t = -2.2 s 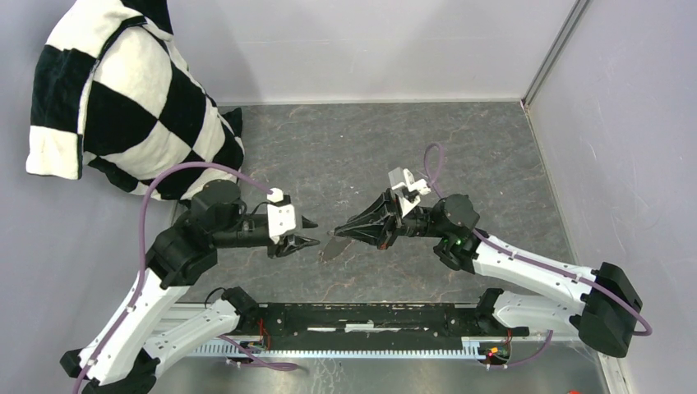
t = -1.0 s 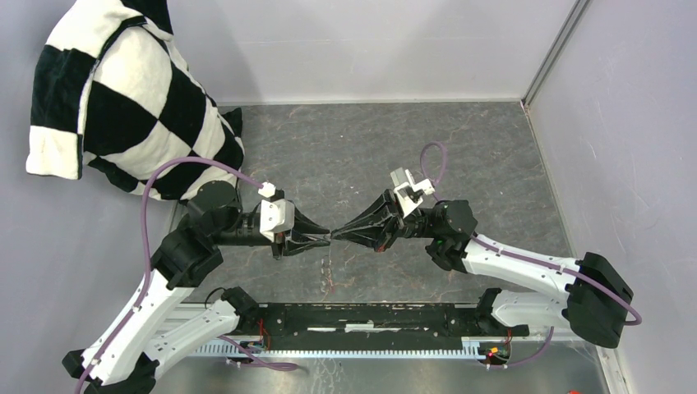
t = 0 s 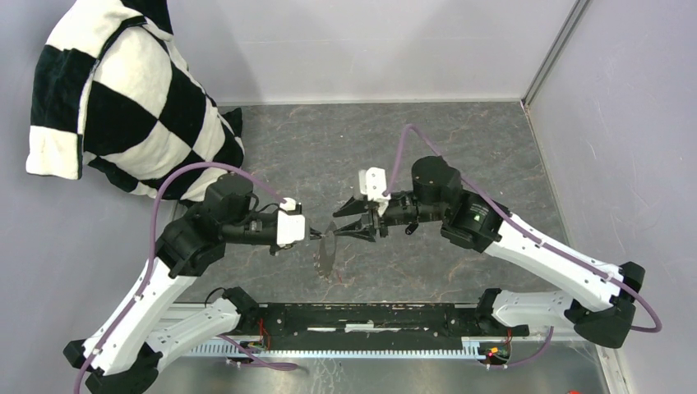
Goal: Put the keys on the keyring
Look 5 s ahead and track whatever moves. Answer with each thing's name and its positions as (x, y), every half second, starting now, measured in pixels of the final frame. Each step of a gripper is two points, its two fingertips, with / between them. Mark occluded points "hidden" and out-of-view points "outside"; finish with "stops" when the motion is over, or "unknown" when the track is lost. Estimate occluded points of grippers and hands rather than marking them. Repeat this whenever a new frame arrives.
metal keyring plate: (327, 250) (326, 248) (326, 245) (324, 246) (339, 256) (339, 251) (331, 255) (318, 264) (324, 261) (325, 262) (320, 264)
red-headed key: (338, 275) (331, 266) (325, 256) (329, 258) (348, 272) (354, 267) (342, 274) (318, 290) (340, 270) hidden (311, 282)
robot's left gripper: (322, 236)/(322, 236) (321, 232)/(321, 232) (320, 233)/(320, 233) (320, 226)/(320, 236) (323, 228)/(324, 242) (330, 228)/(330, 239) (328, 240)/(328, 240) (315, 246)/(315, 246) (317, 251)/(317, 251) stops
robot's right gripper: (334, 232)/(333, 216) (325, 236)/(325, 226) (323, 231)/(323, 224) (322, 227)/(322, 227) (331, 231)/(331, 231) (326, 233)/(326, 233) (325, 239)/(325, 238) (344, 247)/(342, 226) (340, 250)/(337, 232) (335, 256)/(332, 242) (329, 261)/(327, 248)

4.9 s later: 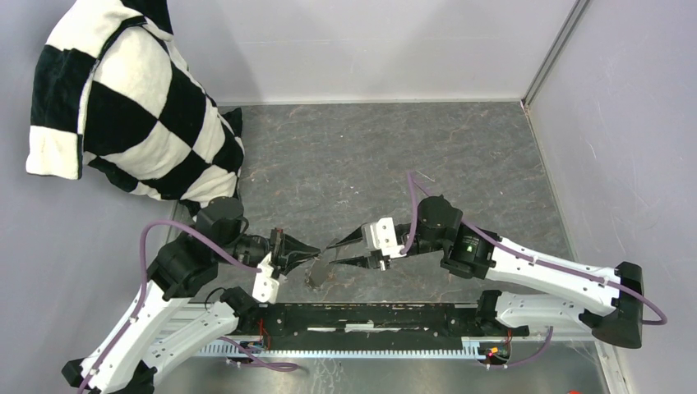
metal keyring plate: (319, 264) (322, 262) (320, 264) (324, 264) (325, 264) (326, 262) (325, 250) (333, 263) (338, 262) (337, 258) (335, 256)
red-headed key: (311, 282) hidden (328, 278) hidden hidden (337, 273) (326, 236) (346, 289) (345, 280) (346, 272) (348, 268)
robot's left gripper: (320, 253)/(320, 253) (318, 254)/(318, 254) (321, 252)/(321, 252) (323, 250)/(323, 250) (323, 248)/(323, 248) (323, 247)/(323, 247) (324, 235)/(325, 250) (325, 237)/(326, 246) (323, 226)/(325, 252) (311, 206)/(321, 245) (320, 227)/(322, 254)
robot's right gripper: (329, 261)/(327, 248) (324, 261)/(323, 247) (323, 257)/(322, 248) (321, 249)/(321, 248) (321, 249)/(321, 243) (321, 245)/(321, 245) (328, 235)/(328, 235) (328, 237)/(328, 237) stops

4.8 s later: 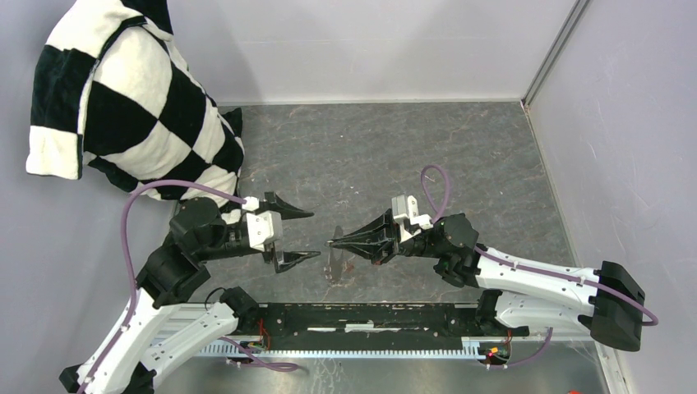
metal keyring plate: (335, 256) (335, 255) (332, 255) (324, 259) (315, 264) (315, 274) (323, 271) (326, 263) (327, 259) stops
red-headed key: (348, 268) (346, 267) hidden hidden (314, 286) (320, 292) (330, 289) (331, 280) (330, 274) (333, 271) (327, 272)
robot's left gripper: (315, 216)/(321, 250) (329, 241)/(328, 255) (328, 249)/(328, 249) (323, 250)/(323, 250) (312, 257)/(312, 257) (311, 265)/(311, 265) (319, 261)/(319, 261) (323, 255)/(323, 255) (324, 249)/(324, 249) stops
robot's right gripper: (331, 240)/(331, 240) (327, 242)/(327, 242) (325, 244)/(325, 244) (325, 249)/(324, 245) (327, 251)/(325, 236) (341, 250)/(340, 235) (380, 224)/(392, 213) (412, 224)/(427, 221) (419, 226)/(447, 226) (417, 224)/(445, 225) (417, 220)/(437, 222)

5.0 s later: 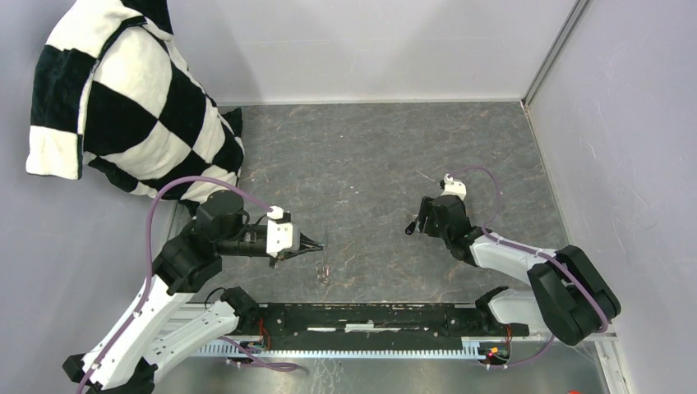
black-headed key: (411, 227) (411, 227) (411, 227) (412, 226) (413, 225) (413, 226) (413, 226) (411, 225) (410, 223) (393, 224) (370, 240)
robot's right gripper: (417, 220)/(437, 222) (414, 223)/(424, 225) (416, 222)/(420, 223) (418, 220)/(418, 220) (418, 215)/(418, 215) (412, 210)/(419, 210) (413, 213)/(421, 213) (413, 213)/(415, 213) (412, 212)/(412, 212) (394, 210)/(394, 210) (368, 231)/(368, 231)

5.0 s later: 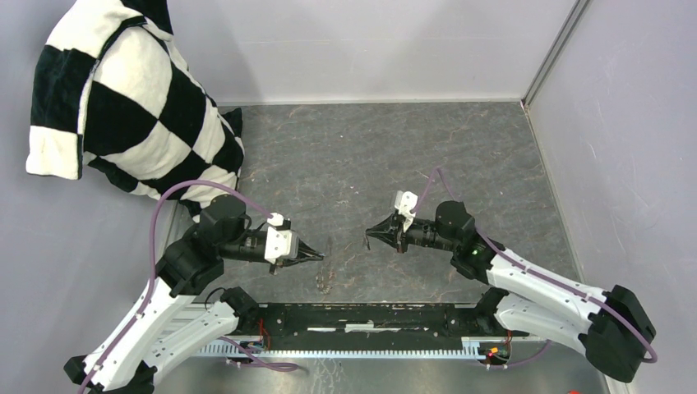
metal keyring plate: (327, 266) (330, 270) (331, 277) (332, 274) (330, 276) (331, 279) (331, 278) (331, 279) (329, 280) stops
red-headed key: (330, 280) (335, 285) (338, 295) hidden hidden hidden hidden hidden hidden (332, 295) (333, 293)
black-headed key: (368, 242) (353, 245) (347, 247) (344, 263) (337, 273) (336, 272) (338, 269) (337, 269) (336, 269) (334, 270) (330, 274)
robot's left gripper: (324, 257)/(324, 257) (327, 261)/(327, 261) (327, 269)/(327, 269) (328, 267)/(328, 267) (328, 268)/(328, 268) (329, 269)/(329, 269) (328, 270)/(328, 270) (327, 271)/(327, 271) stops
robot's right gripper: (367, 230)/(367, 230) (352, 235)/(352, 235) (346, 243)/(346, 243) (342, 257)/(342, 257) (335, 264)/(335, 264) (335, 263)/(335, 263) (337, 261)/(337, 261) (337, 261)/(337, 261) (337, 260)/(337, 260) (335, 262)/(335, 262) (331, 267)/(331, 267)

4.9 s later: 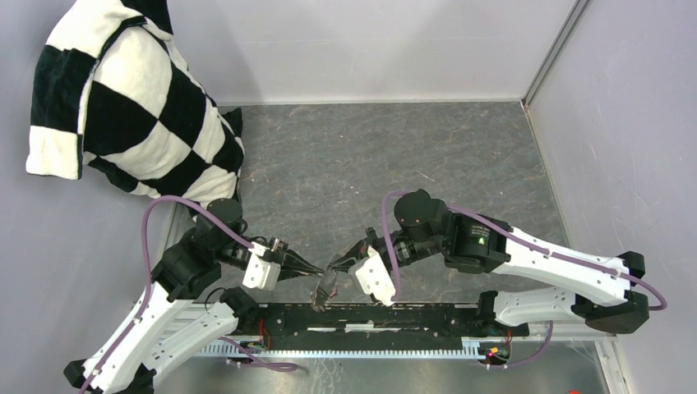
robot's left gripper: (323, 274)/(323, 274) (324, 274)/(324, 274) (324, 273)/(324, 273) (325, 273)/(325, 273) (325, 273)/(325, 273) (325, 273)/(325, 273) (325, 273)/(325, 273) (324, 273)/(324, 273) (326, 272)/(326, 272) (326, 272)/(326, 272) (330, 259)/(330, 259)
robot's right gripper: (331, 267)/(331, 267) (330, 270)/(330, 270) (329, 270)/(329, 270) (328, 271)/(328, 271) (326, 271)/(326, 271) (324, 270)/(324, 270) (321, 269)/(321, 269) (317, 266)/(317, 266) (315, 262)/(315, 262) (315, 259)/(315, 259) (314, 246)/(314, 246)

